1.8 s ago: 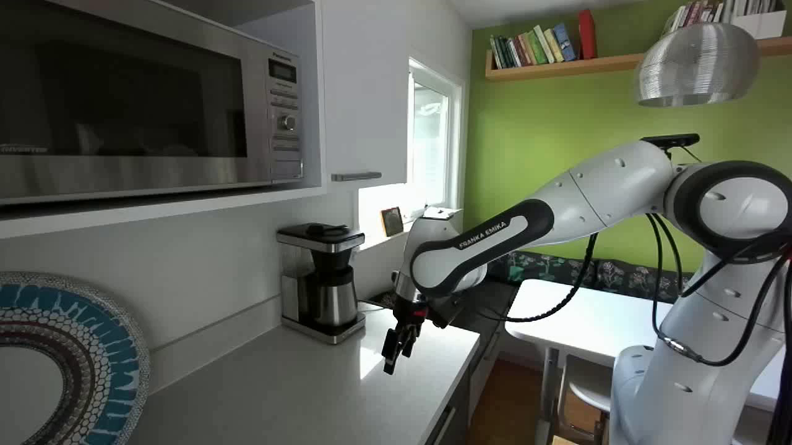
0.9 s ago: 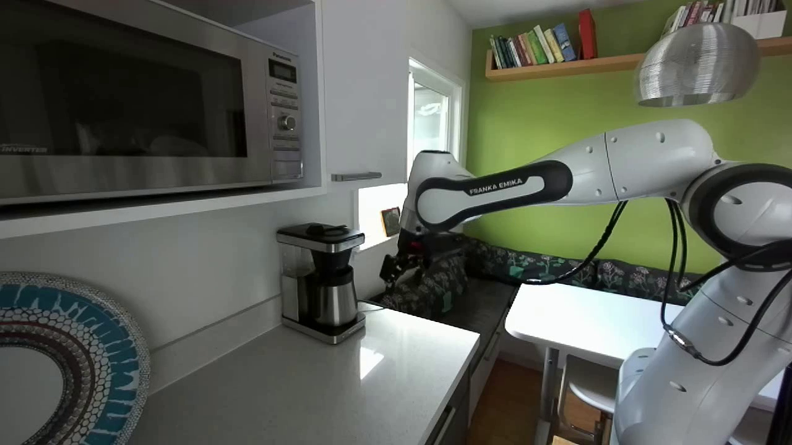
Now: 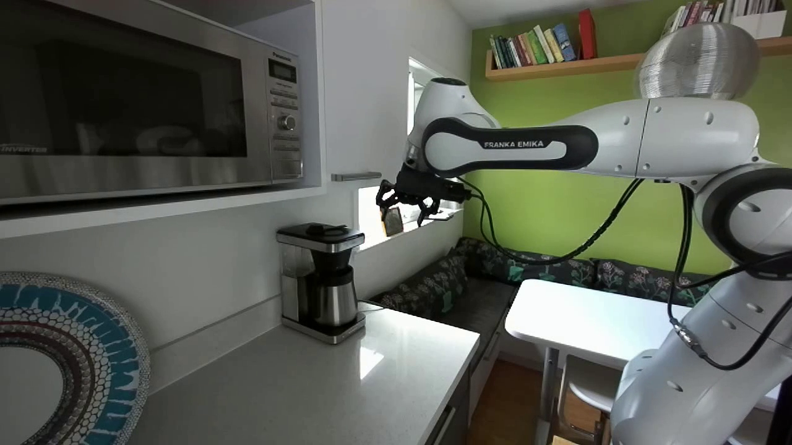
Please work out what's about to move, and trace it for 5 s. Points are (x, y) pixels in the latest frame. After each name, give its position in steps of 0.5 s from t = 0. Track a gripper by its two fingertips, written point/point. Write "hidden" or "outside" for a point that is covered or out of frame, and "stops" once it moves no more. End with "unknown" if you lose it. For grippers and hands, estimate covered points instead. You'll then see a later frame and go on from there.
white cabinet door: (368, 87) (368, 87) (368, 87) (368, 87) (368, 87) (368, 87) (370, 87) (376, 87) (392, 87) (409, 87) (411, 87)
gripper: (418, 225)/(385, 220) (418, 222)/(385, 216) (411, 206)/(380, 191) (398, 190)/(372, 168) (387, 193)/(362, 171) (374, 195)/(349, 173) (379, 200)/(351, 181) (397, 201)/(368, 185) (424, 200)/(393, 186) (451, 199)/(421, 186) (449, 198)/(419, 186)

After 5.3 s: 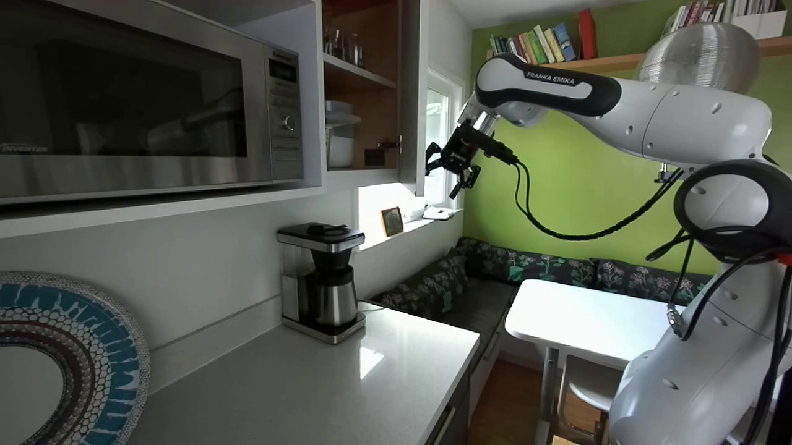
white cabinet door: (413, 87) (426, 87) (439, 87) (450, 87) stops
gripper: (451, 198)/(423, 186) (478, 196)/(453, 186) (487, 194)/(466, 184) (491, 193)/(473, 184) (494, 194)/(475, 183) (498, 184)/(477, 172) (517, 155)/(494, 146) (550, 145)/(522, 143) (564, 143)/(534, 143) (528, 128)/(498, 124) (455, 123)/(426, 114)

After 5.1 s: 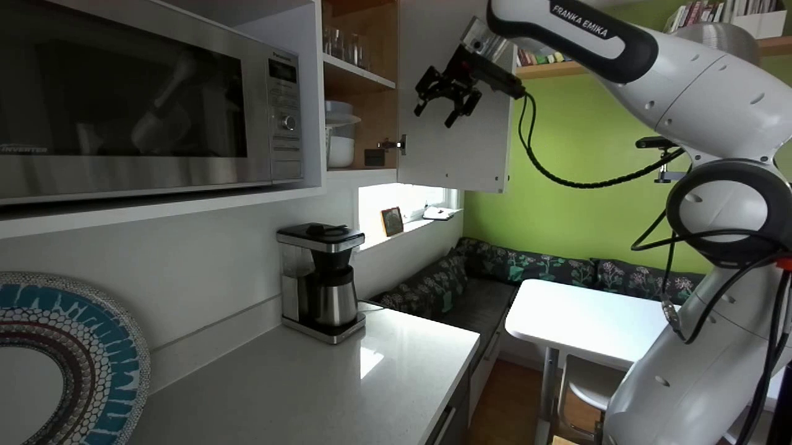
white paper plate: (332, 119) (332, 119) (332, 119) (332, 119) (332, 119) (332, 119) (332, 120) (337, 115) (342, 110) (348, 109) (356, 122)
gripper: (447, 126)/(418, 116) (411, 149)/(384, 134) (408, 149)/(382, 132) (390, 145)/(368, 120) (372, 141)/(354, 113) (359, 137)/(345, 111) (351, 125)/(346, 115) (356, 108)/(356, 108) (372, 97)/(372, 96) (384, 99)/(384, 99) (399, 111)/(399, 111)

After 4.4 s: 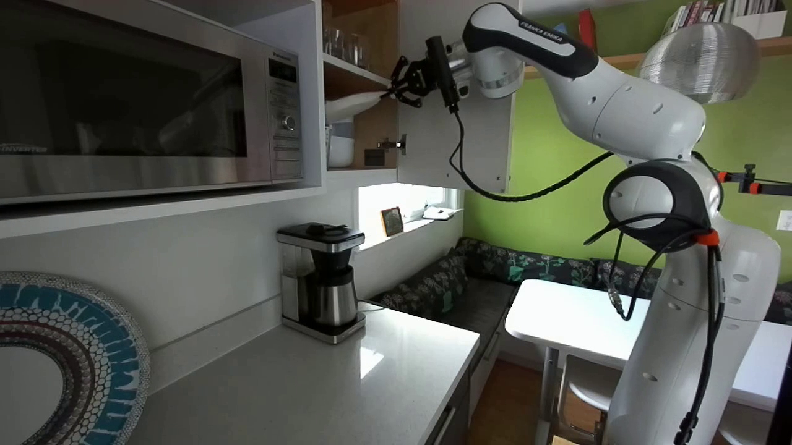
white paper plate: (346, 106) (354, 120) (362, 133) (373, 148) (395, 171) (398, 182) (394, 200) (383, 245) (380, 299) (380, 338) (384, 357)
gripper: (381, 97)/(381, 97) (397, 109)/(397, 108) (403, 121)/(402, 121) (413, 137)/(413, 137) (430, 151)/(430, 150) (426, 167)/(425, 167) (426, 166)/(425, 166) (406, 211)/(406, 211) (402, 267)/(401, 267) (401, 306)/(401, 306) (406, 323)/(406, 323)

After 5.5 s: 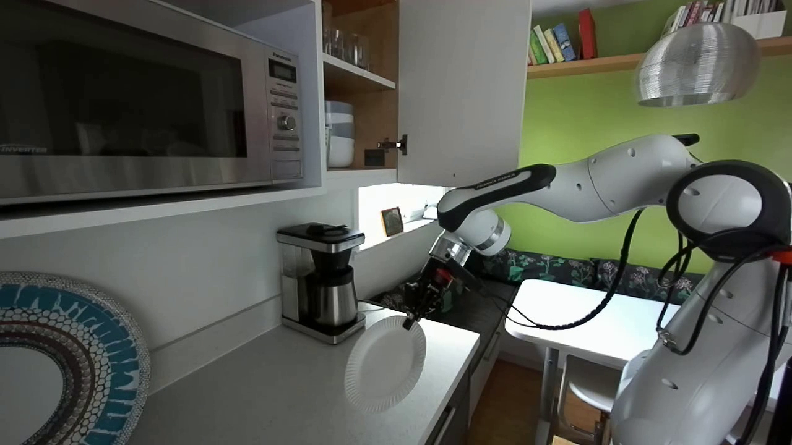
white paper plate: (385, 365) (382, 364) (377, 372) (371, 382) (367, 385) (356, 400) stops
gripper: (408, 331)/(408, 330) (407, 330)/(406, 330) (396, 339)/(396, 339) (396, 354)/(396, 353) (399, 353)/(395, 352) (412, 344)/(395, 341) (416, 308)/(392, 310) (430, 269)/(405, 278) (425, 254)/(399, 259) (426, 203)/(399, 202) (410, 167)/(384, 159)

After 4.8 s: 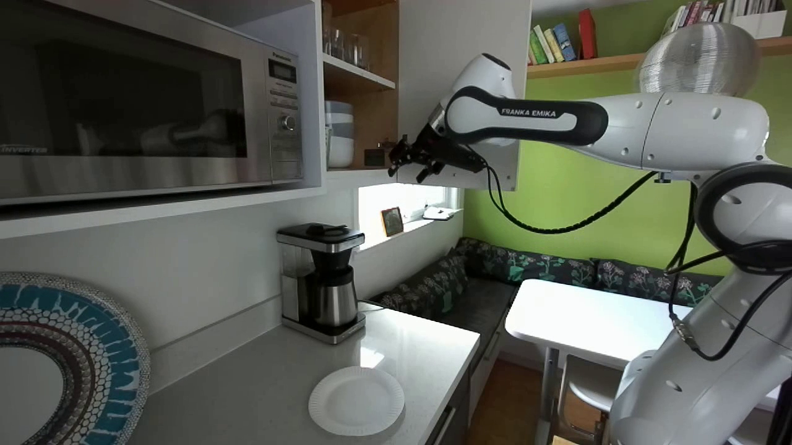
gripper: (418, 181)/(392, 176) (398, 150)/(373, 137) (383, 145)/(360, 128) (376, 139)/(356, 113) (387, 148)/(368, 120) (368, 146)/(349, 119) (353, 143)/(335, 119) (343, 144)/(324, 122) (336, 145)/(316, 125) (326, 149)/(312, 136) (329, 150)/(327, 148)

